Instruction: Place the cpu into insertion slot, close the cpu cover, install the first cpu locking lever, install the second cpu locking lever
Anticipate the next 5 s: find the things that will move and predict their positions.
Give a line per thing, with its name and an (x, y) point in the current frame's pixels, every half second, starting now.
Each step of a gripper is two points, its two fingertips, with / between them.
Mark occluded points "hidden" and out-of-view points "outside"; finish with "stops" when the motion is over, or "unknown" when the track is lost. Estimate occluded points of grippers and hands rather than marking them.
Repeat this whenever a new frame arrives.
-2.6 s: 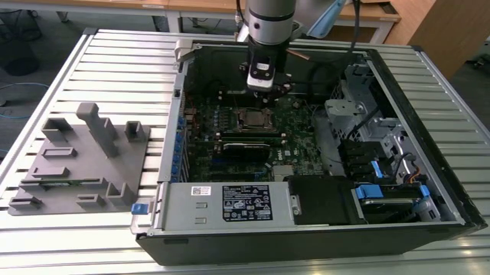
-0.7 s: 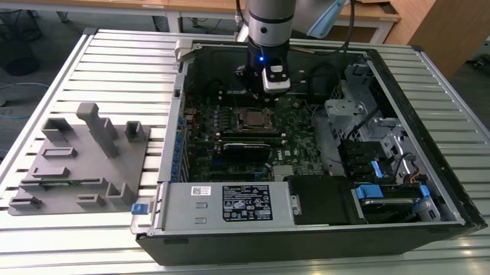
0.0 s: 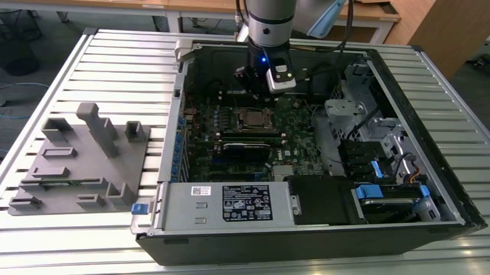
gripper: (262, 112)/(262, 112) (262, 112)/(262, 112) (262, 112)/(262, 112) (262, 112)/(261, 112) (261, 112)/(261, 112) (258, 113)/(258, 113) (255, 114)/(255, 114) (253, 116)/(252, 116) (252, 118)/(252, 118) stops

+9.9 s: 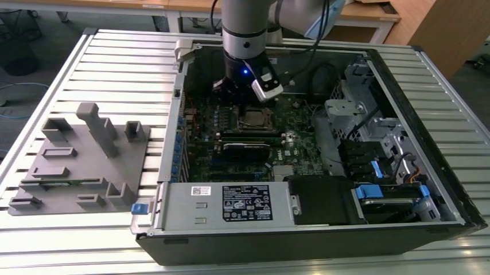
gripper: (243, 120)/(243, 120) (244, 119)/(243, 119) (246, 119)/(246, 119) (253, 119)/(252, 119) (257, 119)/(257, 119) (257, 119)/(257, 119) (258, 119)/(257, 119) (258, 118)/(257, 118) (258, 116)/(258, 116) (259, 112)/(258, 112) (259, 108)/(259, 108)

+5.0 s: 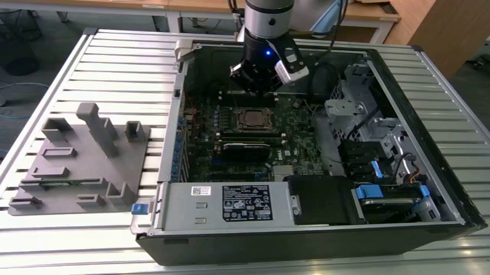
gripper: (259, 108)/(259, 108) (260, 106)/(259, 106) (260, 106)/(259, 106) (258, 106)/(258, 106) (254, 106)/(254, 106) (248, 106)/(248, 106) (244, 106)/(243, 106) (238, 105)/(238, 105) (235, 105)/(234, 105) stops

